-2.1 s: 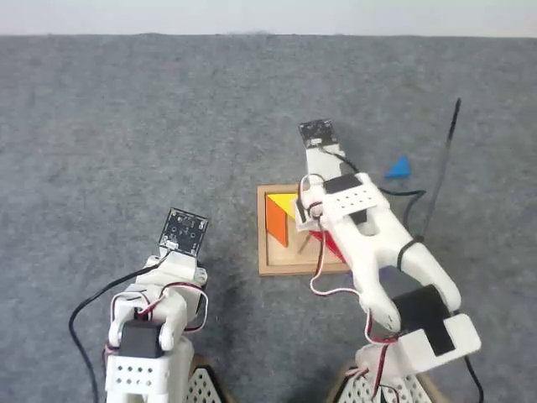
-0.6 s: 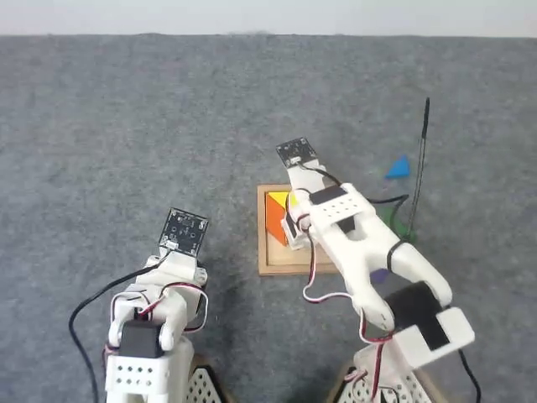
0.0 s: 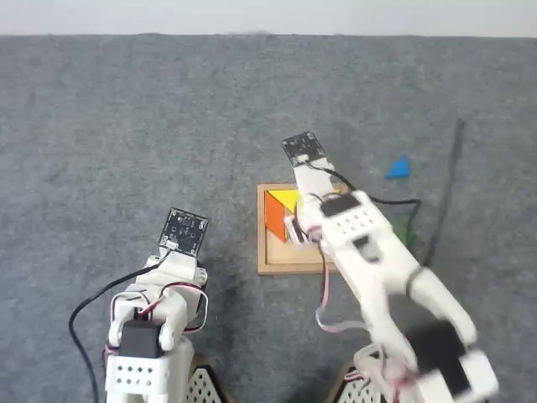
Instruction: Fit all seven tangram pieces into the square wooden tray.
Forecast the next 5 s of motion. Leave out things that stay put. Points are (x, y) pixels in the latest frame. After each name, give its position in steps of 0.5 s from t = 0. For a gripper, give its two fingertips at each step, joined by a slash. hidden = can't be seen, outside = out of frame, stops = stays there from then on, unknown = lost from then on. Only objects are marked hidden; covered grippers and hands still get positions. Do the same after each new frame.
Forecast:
green square piece: (399, 227) hidden hidden (401, 233) (360, 231) (291, 227) (235, 178) (224, 169) stops
right gripper: (304, 228)/(320, 222) (382, 228)/(411, 230) (383, 228)/(413, 232) (385, 227)/(414, 234) (347, 233)/(375, 234) (284, 244)/(308, 233) (294, 250)/(311, 236) (300, 247)/(314, 235) (323, 242)/(337, 233) (359, 246)/(374, 241) (418, 281)/(432, 280)

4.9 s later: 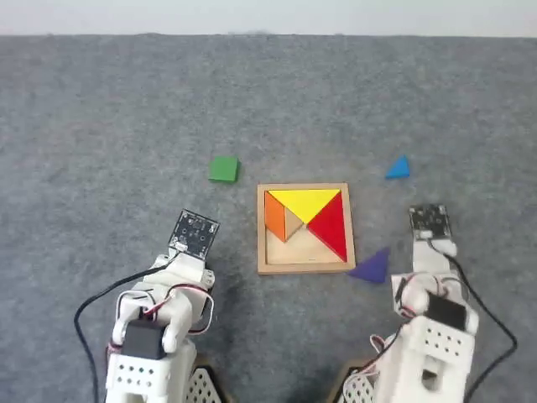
green square piece: (224, 169) (224, 169) (224, 169) (219, 169) (213, 170) (211, 170) (210, 171) (207, 169) (204, 167) (202, 166) (200, 166)
left gripper: (178, 270)/(194, 275) (133, 252)/(149, 257) (179, 154)/(207, 160) (191, 160)/(224, 163) (193, 163)/(228, 165) (184, 162)/(219, 166) (186, 165)/(222, 170) (182, 161)/(217, 165) (178, 156)/(213, 161) (178, 159)/(212, 164) (180, 170)/(218, 179)

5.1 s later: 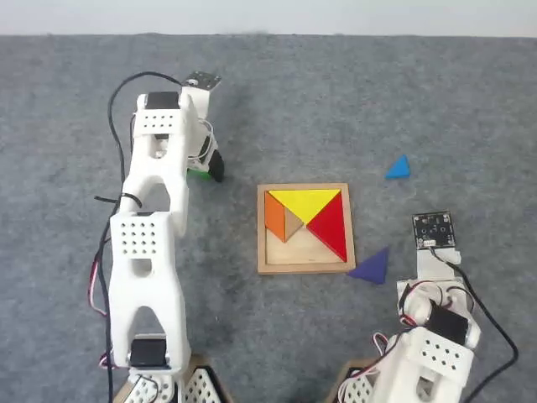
green square piece: (200, 166) (201, 166) (207, 181) (212, 195) (218, 209) (224, 222) (230, 235) (227, 237) (225, 238) (216, 235) hidden
left gripper: (180, 171)/(219, 181) (186, 170)/(211, 181) (190, 183)/(219, 192) (195, 195)/(227, 203) (201, 206)/(234, 216) (208, 217)/(241, 230) (216, 228)/(247, 244) (212, 228)/(243, 244) (209, 228)/(241, 243) (201, 233)/(239, 252) (204, 228)/(230, 242)

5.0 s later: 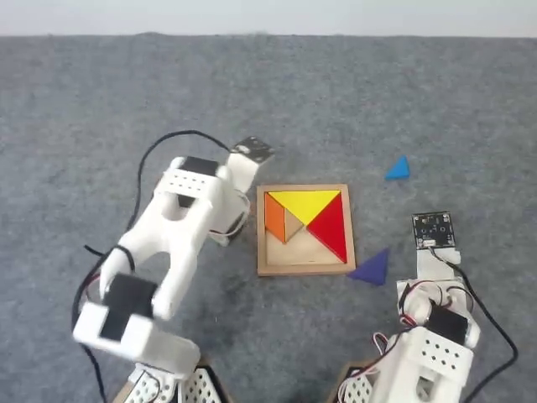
green square piece: hidden hidden hidden hidden (299, 245) (304, 251) (304, 251) (315, 251) hidden hidden hidden
square wooden tray: (305, 229) (305, 229) (305, 229) (305, 229) (305, 229) (305, 229) (305, 229) (310, 229) (311, 229) (311, 229) (317, 225)
large yellow triangle: (305, 202) (305, 202) (305, 202) (305, 202) (305, 202) (305, 202) (305, 202) (306, 203) (307, 203) (308, 202) (317, 199)
large red triangle: (331, 226) (331, 226) (331, 226) (331, 226) (331, 226) (331, 226) (331, 226) (335, 223) (336, 223) (336, 223) (342, 223)
orange parallelogram piece: (275, 217) hidden hidden hidden hidden hidden (275, 217) hidden hidden hidden (287, 212)
left gripper: (204, 228)/(230, 242) (263, 228)/(285, 246) (275, 235)/(299, 254) (280, 231)/(304, 249) (280, 229)/(305, 247) (261, 222)/(285, 240) (256, 249)/(279, 267) (274, 254)/(302, 262) (287, 251)/(317, 259) (300, 248)/(332, 255) (302, 241)/(331, 256)

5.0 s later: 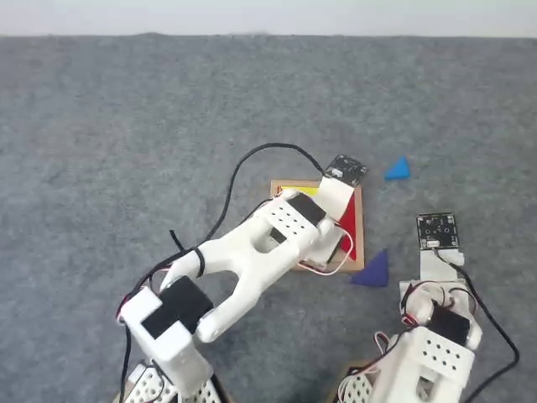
green square piece: hidden (317, 247) hidden hidden hidden hidden hidden hidden (290, 246) (294, 249) (294, 250)
square wooden tray: (317, 225) (316, 226) (315, 226) (315, 226) (315, 226) (312, 226) (307, 231) (302, 237) stops
large yellow triangle: (317, 199) (317, 200) (316, 200) (316, 200) (316, 200) (316, 201) (316, 206) (315, 212) stops
large red triangle: (342, 223) (342, 224) (341, 224) (341, 224) (341, 225) (338, 229) (333, 237) (328, 245) stops
left gripper: (302, 241)/(331, 256) (265, 240)/(293, 255) (262, 242)/(291, 256) (282, 245)/(313, 259) (296, 242)/(327, 255) (292, 237)/(320, 255) (285, 236)/(306, 260) (278, 237)/(290, 266) (282, 234)/(291, 264) (287, 234)/(297, 266) (285, 235)/(295, 269)

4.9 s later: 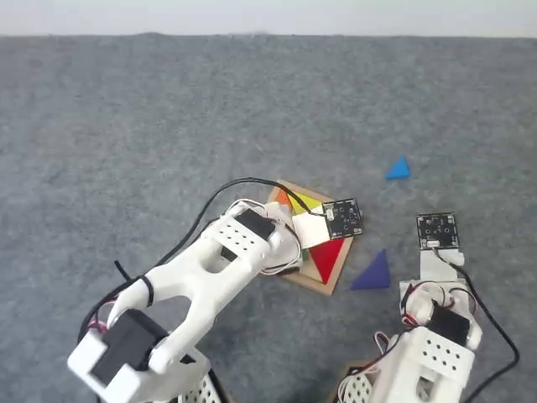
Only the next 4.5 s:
small blue triangle: (399, 169) (399, 169) (399, 169) (399, 169) (399, 169) hidden (394, 173) (394, 175) (393, 177) (392, 180)
left gripper: (286, 235)/(295, 270) (281, 233)/(292, 266) (201, 228)/(232, 243) (151, 243)/(181, 245) (149, 256)/(178, 259) (153, 270)/(182, 273) stops
right gripper: (423, 285)/(437, 285) (423, 285)/(437, 285) (423, 285)/(437, 285) (425, 280)/(440, 279) (394, 259)/(413, 251) (389, 180)/(411, 179) (384, 166)/(409, 170) (383, 164)/(409, 169) (384, 167)/(411, 173) (385, 171)/(412, 177)

